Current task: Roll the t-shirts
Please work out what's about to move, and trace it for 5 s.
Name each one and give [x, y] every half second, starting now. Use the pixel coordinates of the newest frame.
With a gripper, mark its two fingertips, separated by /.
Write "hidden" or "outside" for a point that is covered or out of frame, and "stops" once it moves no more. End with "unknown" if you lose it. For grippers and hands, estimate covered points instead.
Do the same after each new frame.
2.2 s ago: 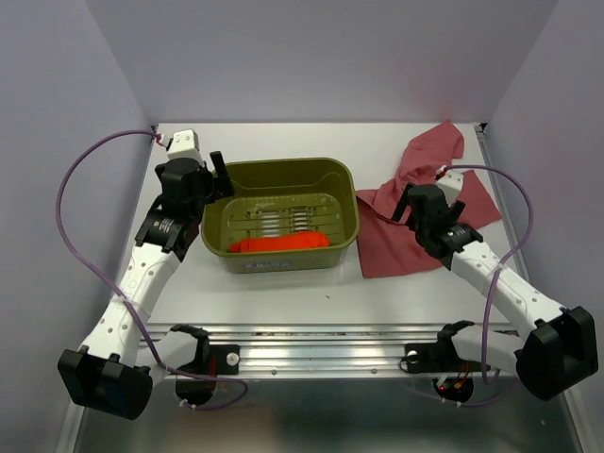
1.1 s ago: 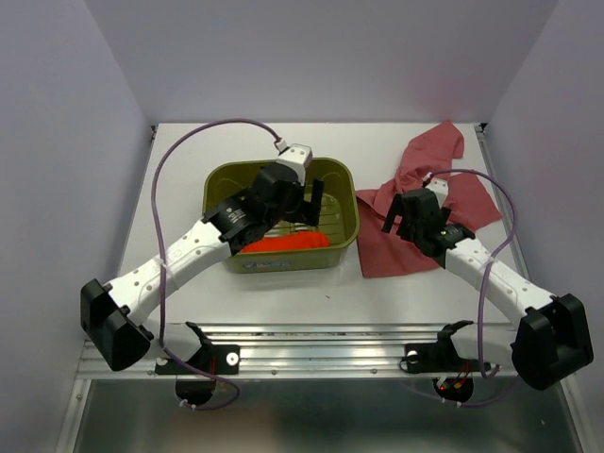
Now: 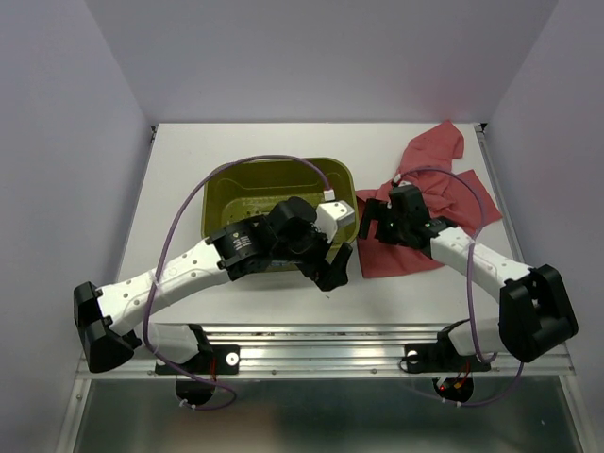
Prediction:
olive green plastic bin: [279, 213] [274, 201] [264, 184] [250, 163] [247, 158] [244, 154] stops
rolled orange t-shirt: hidden hidden [269, 213] [258, 189] [253, 182] [248, 176] stops
dusty red t-shirt: [423, 211] [422, 211] [421, 211] [421, 211] [421, 211] [415, 214] [392, 227] [385, 229] [385, 229] [383, 227] [371, 218]
robot's left gripper: [327, 258]/[347, 281] [327, 273]/[348, 294] [299, 233]/[324, 245] [272, 215]/[299, 220] [261, 209]/[289, 212] [244, 199]/[272, 198] [245, 182]/[274, 180] [275, 211]/[304, 210] [340, 258]/[367, 265] [364, 273]/[379, 277] [317, 242]/[317, 242]
robot's right gripper: [357, 232]/[384, 237] [369, 214]/[399, 220] [421, 206]/[450, 219] [406, 217]/[424, 225] [410, 217]/[410, 217] [375, 193]/[375, 193] [328, 197]/[328, 197] [370, 204]/[397, 211] [419, 215]/[441, 229] [429, 220]/[453, 238] [429, 214]/[454, 232]

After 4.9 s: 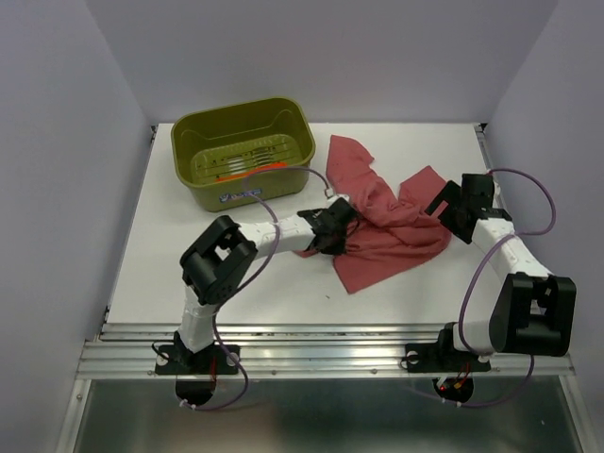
olive green plastic bin: [243, 153] [243, 153] [243, 153] [243, 153] [243, 153] [243, 153] [243, 153] [239, 141] [230, 130] stops
rolled orange t-shirt: [246, 174] [246, 174] [246, 174] [246, 174] [246, 174] [246, 174] [246, 174] [241, 160] [233, 148] stops
dusty red t-shirt: [377, 218] [350, 217] [347, 214] [343, 194] [346, 185] [351, 226] stops
robot's left gripper: [338, 251]/[338, 251] [283, 232]/[283, 232] [280, 233]/[280, 233] [273, 181]/[273, 181] [250, 164]/[250, 164] [242, 205]/[263, 203] [267, 194]/[282, 193] [258, 184]/[273, 183] [230, 169]/[245, 167] [236, 180]/[253, 178] [266, 263]/[284, 261]
robot's right gripper: [431, 212]/[455, 231] [423, 224]/[447, 241] [419, 232]/[426, 237] [432, 181]/[432, 181] [483, 178]/[483, 178] [444, 227]/[465, 247] [440, 220]/[461, 240] [437, 220]/[459, 240] [437, 220]/[458, 240] [429, 230]/[451, 249] [425, 227]/[448, 246]

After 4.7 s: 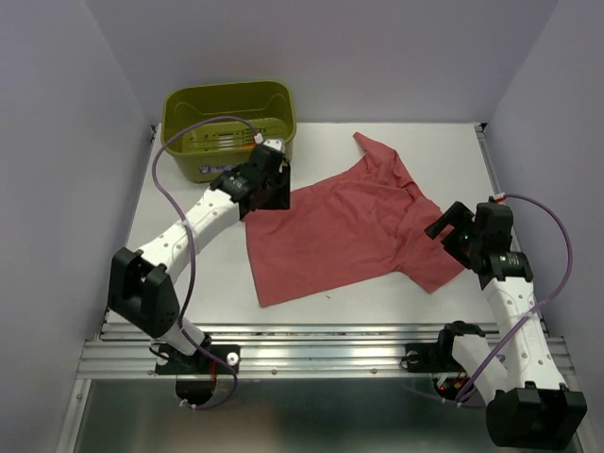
dusty red t-shirt: [351, 226] [351, 226] [356, 223] [351, 218] [348, 218] [348, 218] [348, 217] [348, 217] stops
robot's left gripper: [266, 202]/[284, 202] [267, 274]/[285, 270] [261, 241]/[276, 235] [242, 228]/[258, 222] [228, 261]/[247, 249] [233, 257]/[246, 248] [243, 247]/[243, 247] [240, 226]/[240, 226] [237, 226]/[237, 226] [233, 223]/[233, 223] [232, 223]/[232, 223]
robot's right gripper: [427, 229]/[449, 248] [423, 229]/[445, 247] [419, 234]/[441, 252] [418, 232]/[441, 250] [416, 234]/[439, 251] [417, 233]/[440, 250] [421, 234]/[445, 253] [425, 247]/[447, 270] [422, 262]/[441, 288] [422, 257]/[436, 278] [424, 263]/[426, 267]

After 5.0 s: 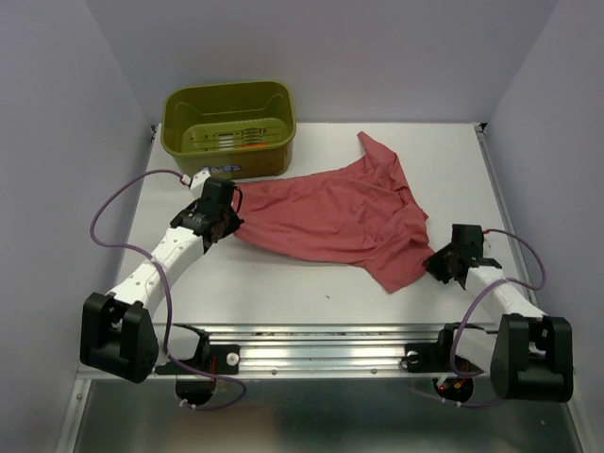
dusty red t-shirt: [343, 214] [343, 213] [345, 204] [347, 175] [356, 162] [397, 206] [379, 209] [347, 201] [357, 205] [377, 212] [379, 222]
robot's left gripper: [232, 223]/[232, 223] [233, 223]/[233, 223] [234, 212]/[234, 212] [227, 138]/[227, 138] [198, 98]/[198, 98] [194, 109]/[194, 109] [231, 153]/[231, 153] [234, 154]/[234, 154] [230, 114]/[230, 114] [212, 99]/[212, 99] [205, 116]/[205, 116]
robot's right gripper: [424, 263]/[426, 267] [422, 257]/[426, 262] [444, 223]/[444, 223] [492, 134]/[492, 134] outside outside [542, 44]/[542, 44] [481, 88]/[481, 88] [589, 37]/[589, 37] outside outside

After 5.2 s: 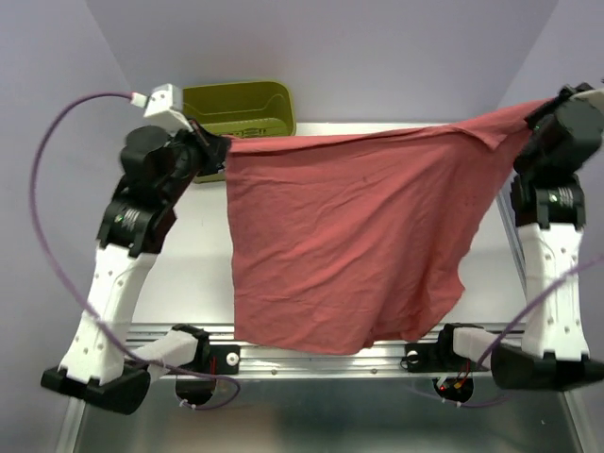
dusty red t-shirt: [353, 230] [343, 233] [341, 232] [337, 232] [333, 233] [322, 238] [321, 240] [320, 239] [320, 238] [319, 237] [318, 232]
robot's left gripper: [227, 138]/[227, 138] [236, 167]/[236, 167] [234, 163]/[234, 163] [226, 162]/[226, 162] [221, 172]/[221, 172] [205, 184]/[205, 184] [201, 204]/[201, 204] [194, 212]/[194, 212] [196, 198]/[196, 198] [201, 179]/[201, 179] [200, 178]/[200, 178]
robot's right gripper: [569, 95]/[569, 95] [466, 133]/[466, 133] [460, 136]/[460, 136] [449, 126]/[449, 126] [427, 120]/[427, 120] [393, 128]/[393, 128] [386, 128]/[386, 128] [366, 133]/[366, 133] [382, 132]/[382, 132] [407, 125]/[407, 125] [410, 130]/[410, 130]

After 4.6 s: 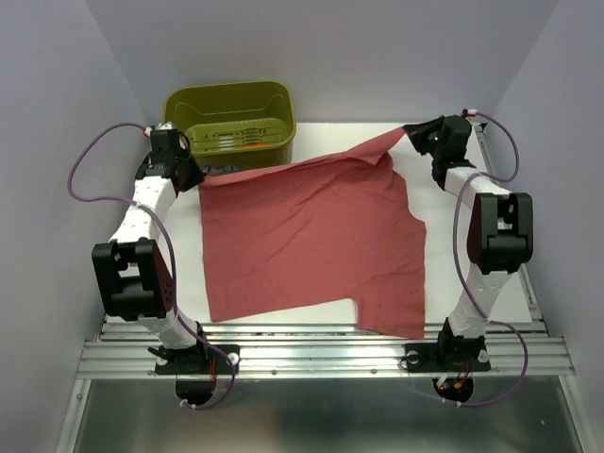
dusty red t-shirt: [319, 237] [318, 231] [317, 225] [325, 220] [367, 221] [355, 238] [321, 251] [323, 250] [324, 249] [330, 250] [344, 244]
robot's left gripper: [201, 179]/[201, 179] [199, 178]/[199, 178] [199, 180]/[199, 180] [178, 124]/[178, 124] [119, 97]/[119, 97] [165, 92]/[165, 92] [239, 151]/[239, 151] [246, 150]/[246, 150] [248, 155]/[248, 155] [277, 151]/[277, 151] [308, 123]/[308, 123]
robot's right gripper: [407, 126]/[407, 126] [411, 133]/[411, 133] [415, 136]/[415, 136] [520, 109]/[520, 109] outside outside [485, 195]/[485, 195] [472, 195]/[472, 195] [471, 192]/[471, 192] [490, 203]/[490, 203] [498, 206]/[498, 206]

